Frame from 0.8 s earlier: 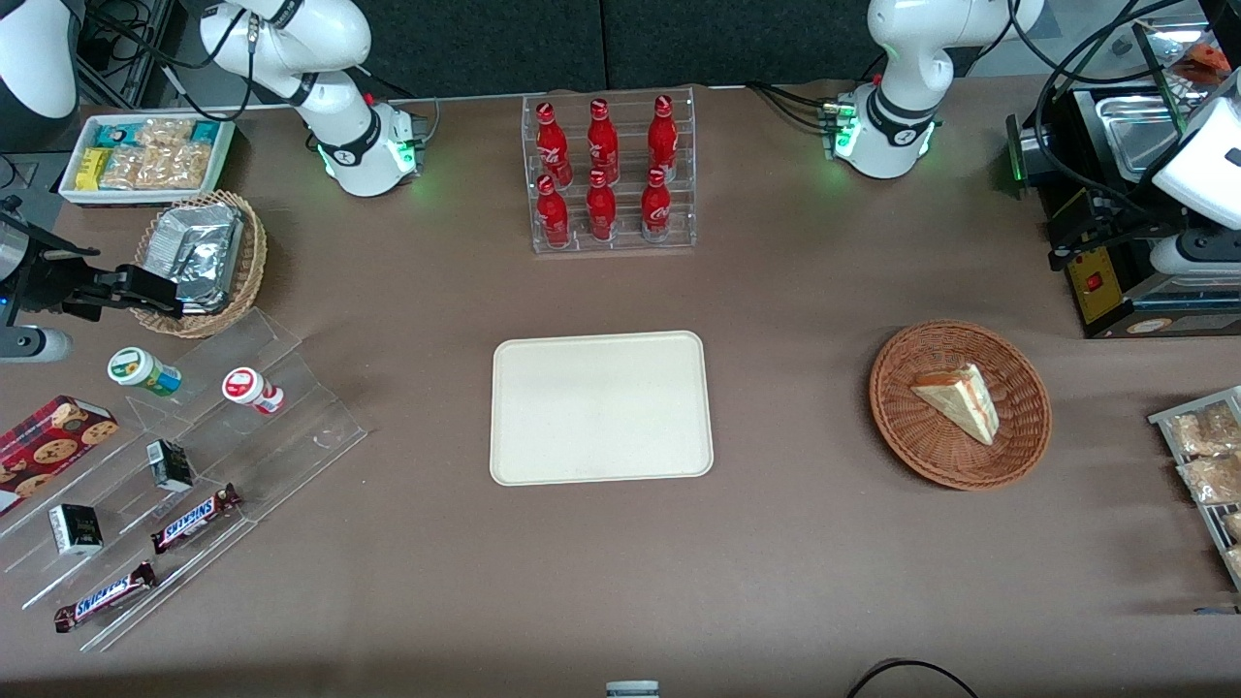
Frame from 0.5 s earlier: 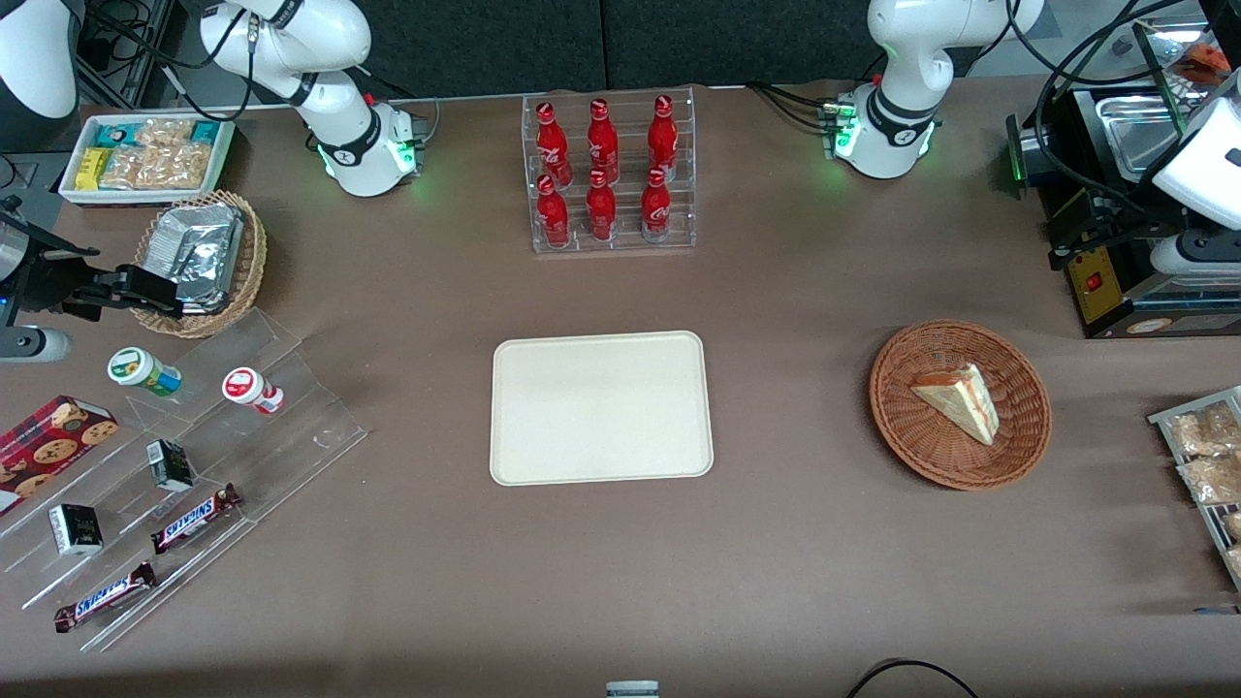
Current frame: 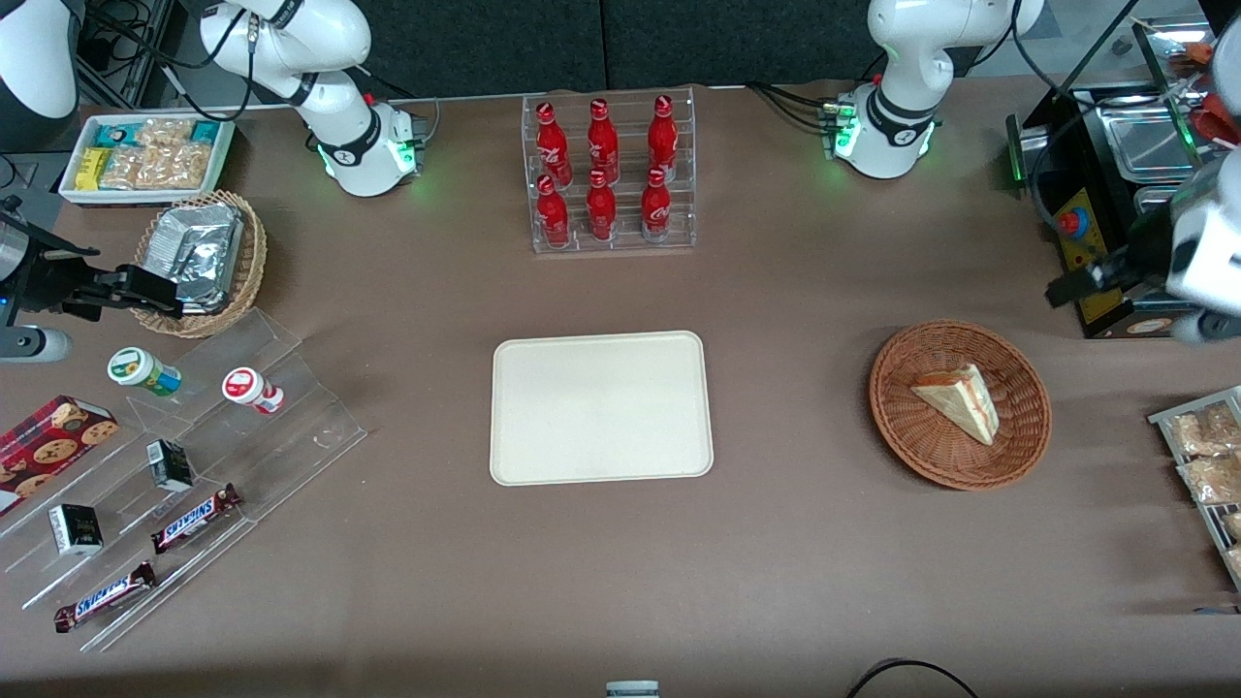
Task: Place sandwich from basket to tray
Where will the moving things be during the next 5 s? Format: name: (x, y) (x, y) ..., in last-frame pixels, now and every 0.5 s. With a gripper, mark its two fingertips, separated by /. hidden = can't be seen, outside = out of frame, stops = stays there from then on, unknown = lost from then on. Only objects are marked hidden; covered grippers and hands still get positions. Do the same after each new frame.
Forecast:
triangular sandwich: (962, 399) (962, 399) (962, 399) (962, 399) (965, 400) (980, 403) (968, 402) (811, 384) (708, 384) (649, 397) (602, 407)
gripper: (1051, 302)/(1120, 274) (994, 396)/(1035, 352) (964, 402)/(1000, 361) (959, 422)/(991, 382) (943, 417)/(969, 385) (984, 409)/(992, 399) (959, 406)/(967, 398) (787, 368)/(797, 362) (677, 364)/(687, 361) (621, 385)/(631, 385) (601, 400)/(610, 400)

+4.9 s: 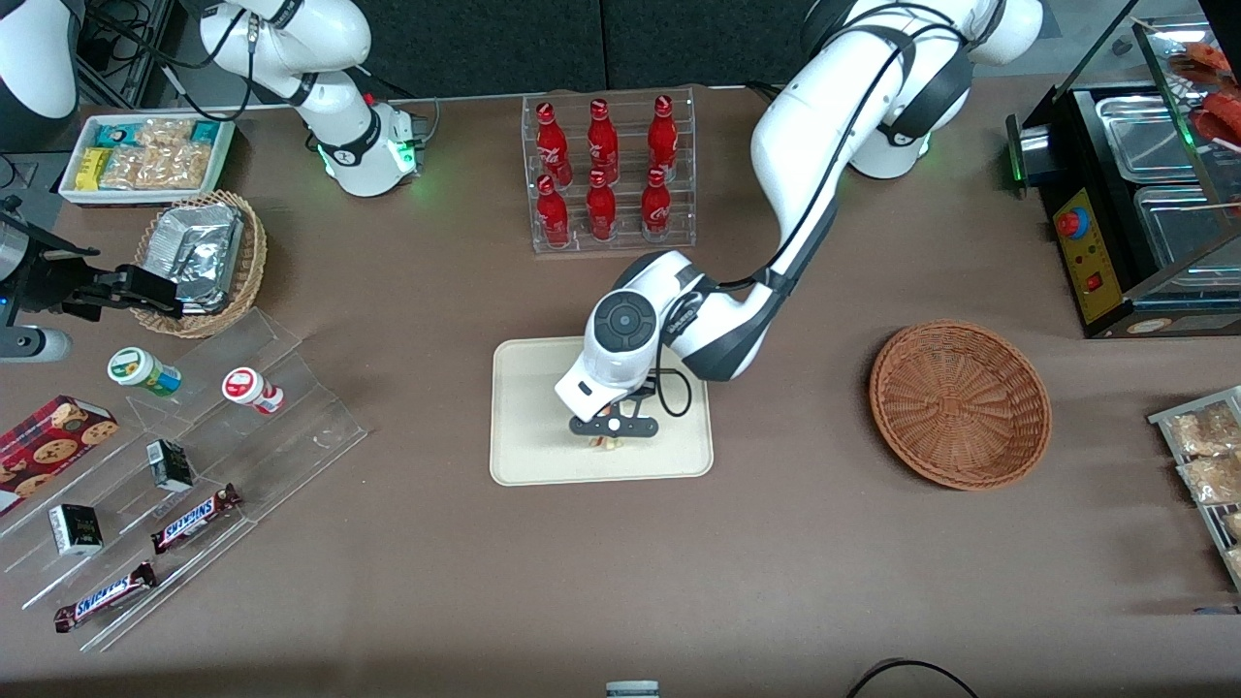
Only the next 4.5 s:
gripper: (606, 399)/(615, 399) (596, 395)/(606, 395) (582, 403)/(620, 401) (643, 404)/(704, 394) (786, 395)/(851, 391) (947, 353)/(1014, 357) (1042, 302)/(1118, 304) (1048, 294)/(1129, 294) (1062, 282)/(1144, 281) (1069, 272)/(1153, 271)

